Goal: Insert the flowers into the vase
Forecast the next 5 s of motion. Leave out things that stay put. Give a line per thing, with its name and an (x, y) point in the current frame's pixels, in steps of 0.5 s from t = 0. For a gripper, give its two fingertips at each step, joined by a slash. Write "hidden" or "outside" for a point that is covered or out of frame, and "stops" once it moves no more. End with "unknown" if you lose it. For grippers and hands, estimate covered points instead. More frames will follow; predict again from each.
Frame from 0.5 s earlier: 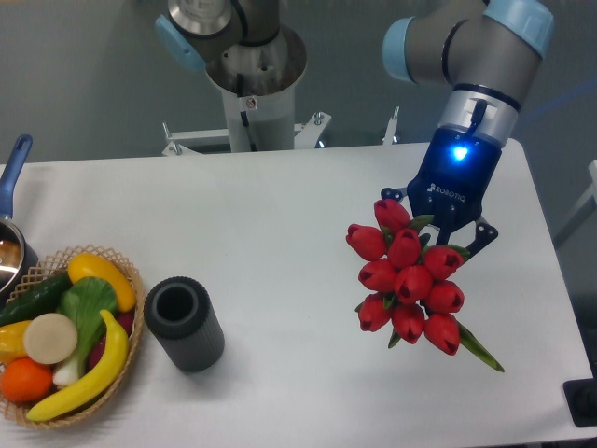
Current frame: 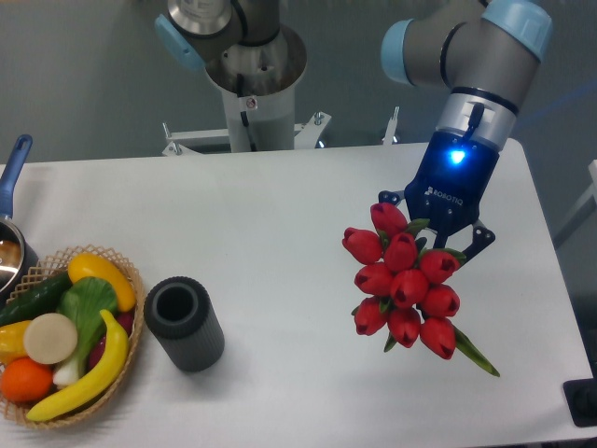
red tulip bouquet: (408, 286) (349, 272) (289, 258) (210, 243) (133, 233) (102, 231) (97, 241) (113, 264) (138, 285) (149, 291) (155, 301)
gripper: (414, 294)/(391, 284) (395, 304)/(372, 293) (331, 308)/(310, 292) (217, 282)/(203, 262) (142, 273)/(131, 251) (108, 268)/(99, 245) (110, 279)/(102, 257) (124, 294)/(115, 272) (147, 308)/(138, 287) (155, 314)/(145, 292) (164, 327)/(149, 292)

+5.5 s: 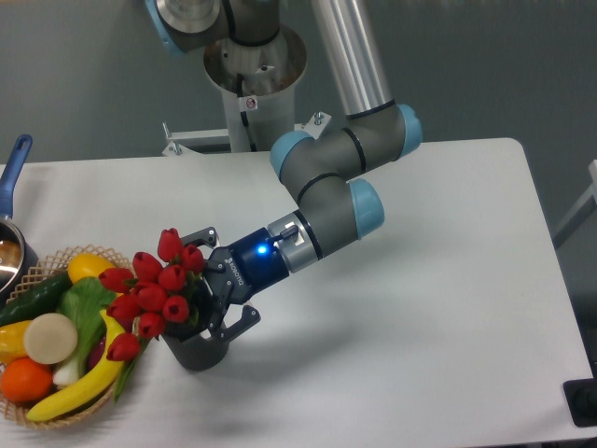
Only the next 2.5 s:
red tulip bouquet: (158, 299) (171, 292) (167, 294) stops
gripper: (180, 338)/(154, 283) (214, 331)/(181, 280) (210, 321)/(178, 272) (223, 320)/(189, 272) (390, 303)/(339, 274) (491, 235)/(431, 219)

